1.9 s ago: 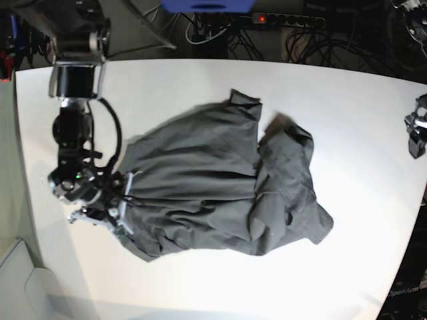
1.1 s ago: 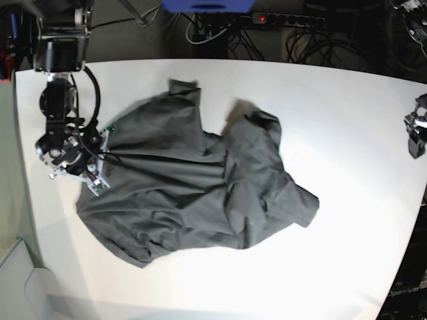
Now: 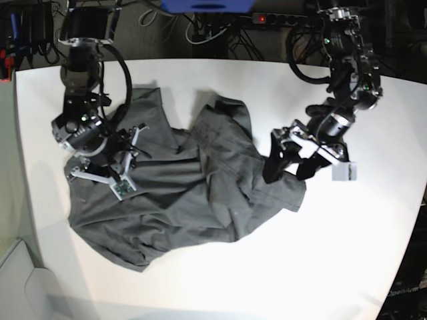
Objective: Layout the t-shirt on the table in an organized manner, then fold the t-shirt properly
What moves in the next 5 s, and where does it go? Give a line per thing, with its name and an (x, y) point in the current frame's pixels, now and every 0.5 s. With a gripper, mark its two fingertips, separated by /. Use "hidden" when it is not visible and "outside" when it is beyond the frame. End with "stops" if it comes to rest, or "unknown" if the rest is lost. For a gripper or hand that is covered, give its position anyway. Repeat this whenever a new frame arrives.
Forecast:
dark grey t-shirt: (175, 183) (175, 183) (175, 183) (179, 183) (230, 170) (228, 170) stops
robot's left gripper: (299, 179)/(270, 180) (259, 170)/(230, 174) (244, 177)/(237, 178) (316, 183)/(316, 183) (407, 159)/(407, 159) (407, 142)/(404, 143) (415, 178)/(405, 187) (358, 186)/(343, 197) (346, 181)/(329, 199) (371, 202)/(356, 221) (408, 233)/(395, 254)
robot's right gripper: (133, 167)/(121, 175) (129, 160)/(116, 169) (124, 162)/(112, 170) (124, 162)/(111, 171) (132, 161)/(120, 170) (132, 149)/(120, 155) (108, 160)/(95, 164) (110, 162)/(97, 166) (109, 168)/(96, 172) (106, 168)/(93, 172) (103, 168)/(90, 173)

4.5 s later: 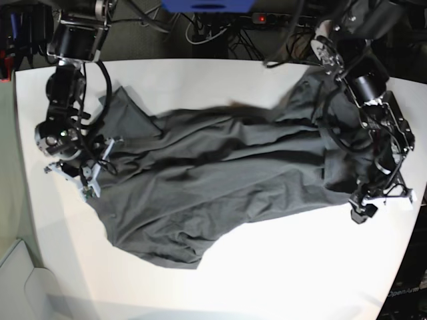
dark grey t-shirt: (225, 169) (225, 169) (225, 169) (225, 169) (225, 169) (231, 174) (240, 180) (239, 187) (236, 186) stops
robot's left gripper: (371, 202)/(356, 221) (408, 233)/(395, 254) (386, 206)/(369, 224) (386, 195)/(368, 212) (381, 196)/(370, 207) (386, 215)/(385, 215) (397, 251)/(396, 252) (393, 291)/(392, 292) (397, 280)/(387, 285) (398, 248)/(369, 263) (400, 175)/(374, 188)
robot's right gripper: (106, 168)/(93, 172) (103, 168)/(90, 173) (103, 168)/(90, 173) (103, 169)/(90, 174) (103, 169)/(90, 174) (103, 169)/(90, 174) (103, 169)/(90, 174) (100, 160)/(88, 165) (100, 156)/(88, 161) (101, 156)/(88, 161) (95, 157)/(82, 163)

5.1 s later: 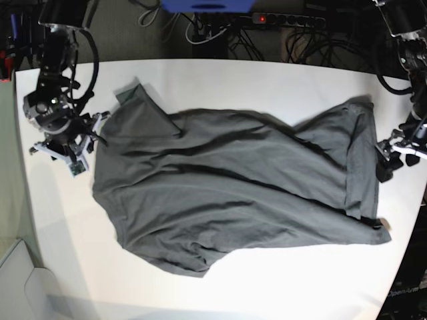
dark grey t-shirt: (236, 185) (236, 185) (236, 185) (236, 185) (236, 185) (236, 185) (237, 183) (236, 197) (234, 215) (229, 240) (223, 265)
robot's left gripper: (406, 168)/(379, 181) (369, 131)/(335, 139) (383, 114)/(349, 124) (376, 106)/(345, 119) (363, 114)/(360, 115) (370, 127)/(369, 128) (384, 130)/(383, 131) (398, 164)/(397, 164) outside (424, 276)/(423, 277) (409, 299)/(408, 300)
robot's right gripper: (93, 151)/(80, 157) (110, 133)/(87, 143) (111, 134)/(88, 144) (111, 134)/(87, 144) (109, 134)/(85, 145) (119, 132)/(96, 141) (129, 132)/(115, 139) (105, 168)/(104, 168) (73, 212)/(72, 213) (54, 267)/(52, 267) outside

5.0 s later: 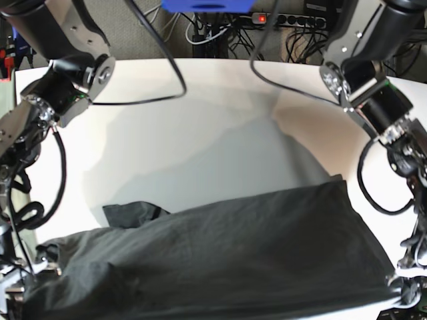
dark grey t-shirt: (223, 265) (214, 270) (204, 275) (194, 289) (183, 310) (197, 248) (212, 200) (213, 187) (212, 183) (213, 170) (217, 158)
robot's left gripper: (409, 299)/(408, 300) outside outside outside outside (389, 270)/(388, 271) (382, 184)/(381, 184) (368, 144)/(367, 144) (376, 126)/(375, 126) (382, 119)/(381, 119) (385, 117)/(384, 117)
robot's right gripper: outside outside outside outside outside (36, 244)/(34, 244) (72, 153)/(70, 153) (70, 129)/(69, 130) (52, 126)/(51, 126) (57, 96)/(56, 97) (60, 87)/(51, 91)

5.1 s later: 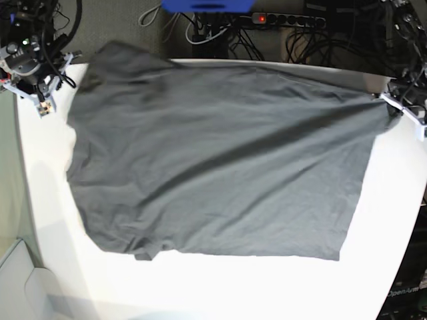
dark grey t-shirt: (218, 156) (222, 154) (222, 154) (222, 154) (222, 154) (222, 154) (221, 153) (219, 151) (218, 149) (219, 143) (218, 135)
robot's left gripper: (391, 114)/(390, 114) (392, 102)/(379, 103) (400, 152)/(387, 154) (386, 191)/(360, 199) (367, 204)/(340, 209) (363, 202)/(342, 207) (352, 199)/(351, 200) (360, 224)/(359, 224) (371, 200)/(370, 200) (372, 174)/(371, 174) (373, 153)/(372, 154)
robot's right gripper: (60, 86)/(47, 91) (60, 105)/(44, 111) (73, 171)/(50, 179) (95, 182)/(71, 189) (97, 181)/(74, 187) (98, 183)/(76, 188) (86, 183)/(84, 183) (60, 210)/(58, 210) (67, 170)/(65, 171) (71, 148)/(69, 149) (69, 135)/(67, 136)

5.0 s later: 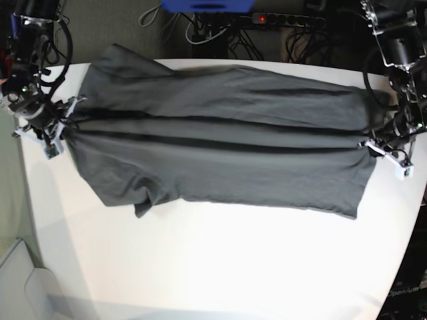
dark grey t-shirt: (218, 135) (220, 129) (220, 127) (222, 125) (222, 125) (222, 125) (222, 125) (221, 127) (225, 127) stops
robot's left gripper: (373, 153)/(372, 154) (377, 147)/(376, 147) (378, 139)/(369, 141) (392, 143)/(375, 145) (399, 194)/(382, 198) (394, 185)/(378, 190) (393, 179)/(377, 183) (394, 178)/(378, 183) (393, 180)/(377, 184) (394, 179)/(378, 184) (394, 174)/(378, 179)
robot's right gripper: (69, 135)/(67, 136) (77, 123)/(75, 124) (65, 132)/(60, 135) (57, 143)/(40, 151) (92, 182)/(75, 191) (116, 186)/(101, 194) (115, 186)/(114, 187) (102, 163)/(101, 164) (134, 127)/(132, 129) (111, 144)/(98, 162) (101, 181)/(95, 187)

